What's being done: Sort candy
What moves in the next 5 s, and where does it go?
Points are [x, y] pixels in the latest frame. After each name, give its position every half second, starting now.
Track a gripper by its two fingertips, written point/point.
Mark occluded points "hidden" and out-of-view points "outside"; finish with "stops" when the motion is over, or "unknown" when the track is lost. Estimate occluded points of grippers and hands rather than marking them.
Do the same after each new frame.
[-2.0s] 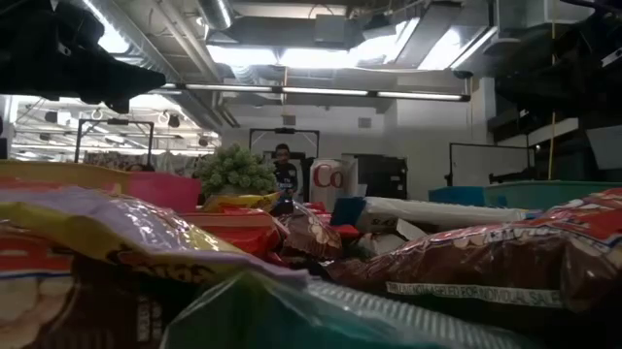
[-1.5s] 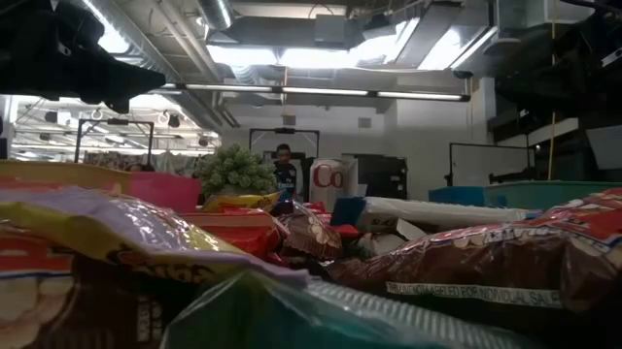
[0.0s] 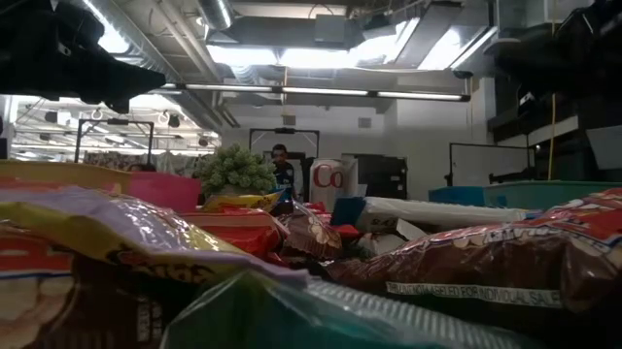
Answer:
robot's right gripper: [500, 49]/[495, 56] outside/[505, 8] outside/[458, 21] [421, 30]/[415, 47] [399, 104]/[398, 110] [413, 176]/[409, 178] [428, 213]/[420, 213] [436, 218]/[429, 218] [433, 219]/[432, 219] [412, 193]/[412, 193] [412, 132]/[411, 132]

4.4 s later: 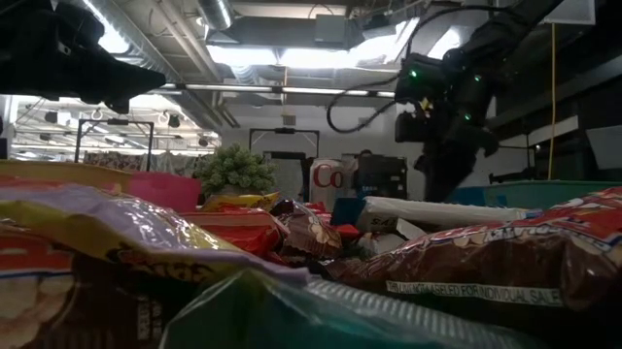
yellow candy packet: hidden [416, 158] [464, 133] [483, 132] [485, 131] hidden hidden hidden hidden hidden hidden
robot's right gripper: [421, 205]/[421, 205] [403, 139]/[403, 139] [454, 129]/[454, 129] [472, 130]/[472, 130] [474, 130]/[471, 129] [448, 129]/[442, 128] [367, 118]/[364, 122] [329, 177]/[324, 178] [316, 215]/[309, 208] [314, 213]/[307, 205] [305, 215]/[300, 206]

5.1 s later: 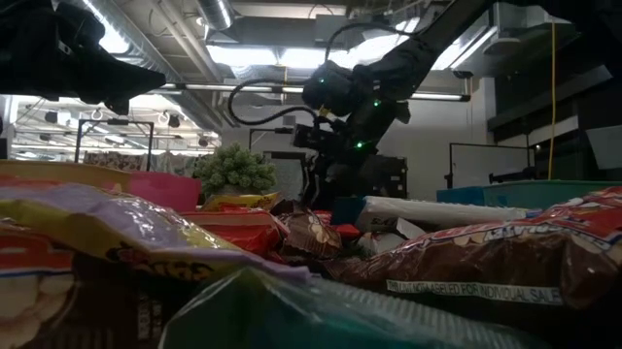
red Skittles packet: hidden hidden hidden [336, 151] [455, 143] [531, 138] hidden hidden hidden hidden hidden
robot's left gripper: [165, 78]/[165, 78] [165, 78]/[164, 78] [165, 78]/[164, 78] [165, 78]/[165, 78] [165, 79]/[165, 79] [166, 79]/[166, 79] [165, 79]/[165, 79] [166, 73]/[164, 70] [168, 55]/[163, 45] stops
robot's right gripper: [301, 219]/[298, 211] [295, 214]/[294, 211] [303, 205]/[303, 205] [356, 134]/[356, 134] [508, 116]/[508, 117] [557, 118]/[557, 118] [566, 117]/[548, 122] [553, 117]/[529, 124] [442, 112]/[438, 117] [416, 165]/[421, 167] [419, 218]/[424, 214]

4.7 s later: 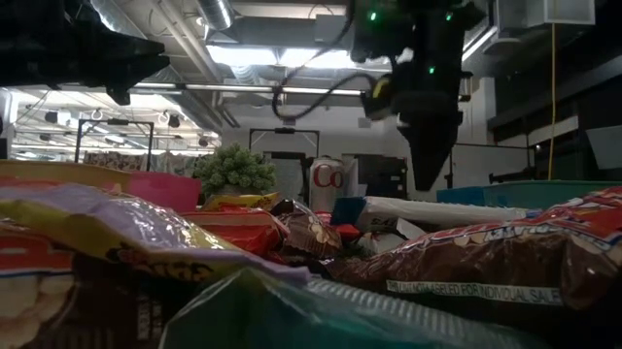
red mini chocolate bar: hidden hidden hidden hidden [310, 150] [205, 116] [180, 124] [174, 142] hidden hidden hidden
robot's left gripper: [169, 58]/[163, 48] [169, 58]/[163, 48] [169, 58]/[164, 48] [169, 58]/[164, 48] [167, 46]/[162, 36] [167, 46]/[162, 36] [167, 46]/[162, 36] [167, 47]/[162, 37] [168, 53]/[163, 44] [168, 49]/[163, 40] [176, 39]/[171, 29]
robot's right gripper: [419, 192]/[424, 190] [421, 230]/[426, 225] [426, 238]/[428, 236] [403, 203]/[404, 202] [275, 136]/[277, 137] [186, 91]/[190, 94] [168, 114]/[172, 117] [170, 124]/[176, 126] [167, 127]/[183, 133] [258, 102]/[264, 105] [368, 106]/[370, 110]

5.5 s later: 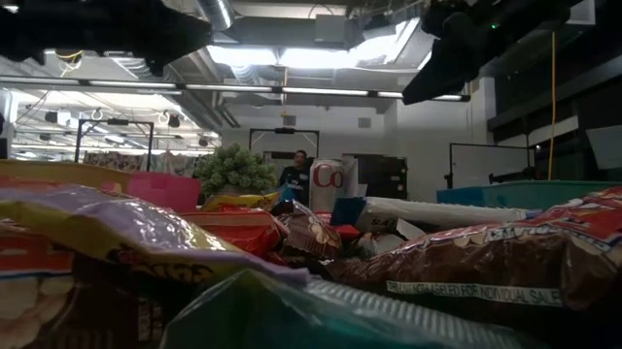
robot's left gripper: [217, 36]/[216, 27] [264, 75]/[263, 67] [274, 132]/[275, 129] [255, 188]/[255, 188] [261, 203]/[262, 205] [263, 201]/[265, 203] [257, 216]/[257, 220] [254, 237]/[253, 241] [268, 228]/[268, 228] [317, 176]/[317, 176] [347, 145]/[347, 145]
robot's right gripper: [403, 93]/[404, 99] [402, 95]/[403, 101] [403, 96]/[403, 101] [403, 96]/[404, 102] [404, 98]/[404, 102] [404, 98]/[404, 102] [407, 101]/[406, 105] [407, 100]/[406, 104] [406, 99]/[405, 104] [394, 105]/[392, 109] [389, 99]/[380, 101]

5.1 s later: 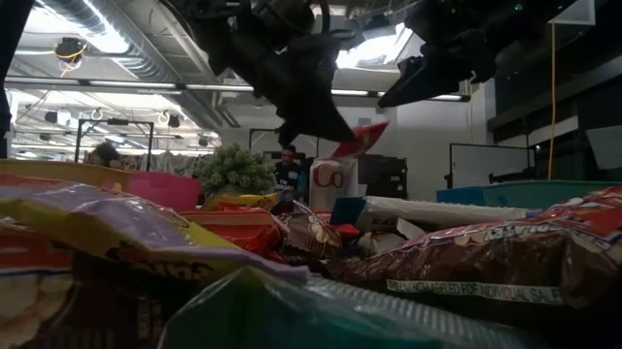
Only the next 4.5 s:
red Skittles packet: [360, 141] [376, 114] [381, 114] [390, 117] [442, 132] [494, 146] [546, 161] hidden hidden hidden
robot's left gripper: [354, 137]/[354, 137] [374, 106]/[374, 106] [378, 101]/[378, 101] [376, 105]/[380, 96] [376, 108]/[382, 96] [376, 107]/[382, 96] [376, 107]/[381, 97] [376, 103]/[381, 96] [362, 89]/[366, 82] [304, 88]/[306, 82]
robot's right gripper: [388, 99]/[379, 100] [386, 96]/[377, 96] [383, 96]/[379, 96] [390, 97]/[389, 97] [497, 115]/[495, 117] [541, 152]/[537, 153] [537, 152]/[534, 153] [549, 149]/[543, 151] [542, 147]/[518, 154] [425, 113]/[417, 113]

